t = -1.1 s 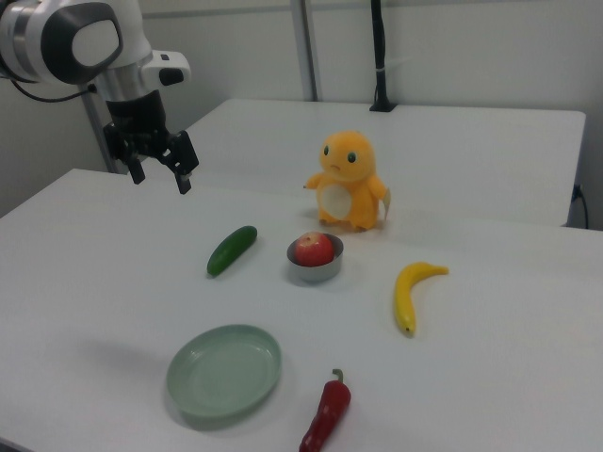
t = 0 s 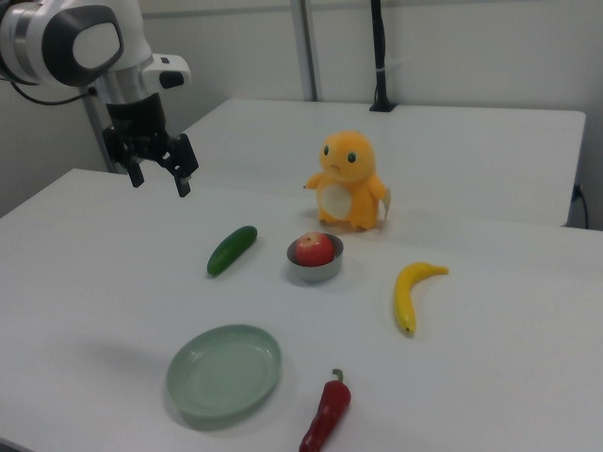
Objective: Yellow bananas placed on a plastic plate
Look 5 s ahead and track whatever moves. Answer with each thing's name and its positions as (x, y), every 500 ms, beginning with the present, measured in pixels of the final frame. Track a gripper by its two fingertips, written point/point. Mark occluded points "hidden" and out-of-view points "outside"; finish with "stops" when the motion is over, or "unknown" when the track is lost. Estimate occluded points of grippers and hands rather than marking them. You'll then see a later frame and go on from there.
yellow banana: (407, 290) (407, 290) (407, 290) (407, 290) (407, 290) (405, 289) (392, 279) (365, 252) (305, 262) (228, 292) (217, 314)
gripper: (185, 195)/(143, 187) (193, 202)/(152, 193) (286, 199)/(245, 190) (381, 223)/(336, 218) (417, 266)/(374, 260) (420, 289)/(380, 283) (406, 290)/(393, 288) (391, 260)/(377, 258) (292, 253)/(278, 250) (225, 295)/(210, 291) (212, 344)/(197, 340)

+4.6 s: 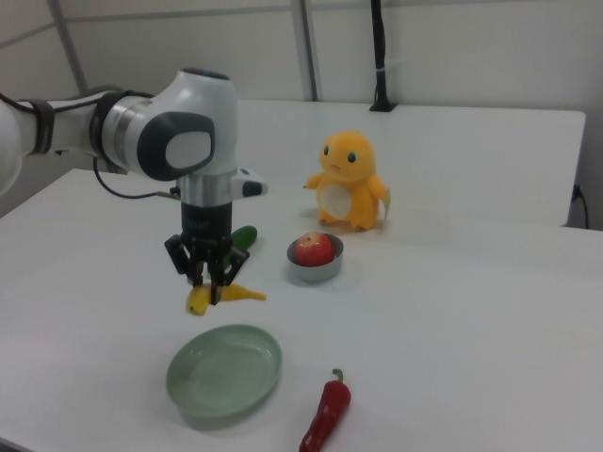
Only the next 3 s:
yellow banana: (218, 296) (217, 317) (216, 338) (216, 360) stops
gripper: (218, 302)/(203, 299) (214, 348)/(199, 344) (224, 363)/(203, 357) (233, 350)/(191, 336) (210, 263)/(169, 250) (186, 200)/(151, 185) (192, 179)/(152, 169)

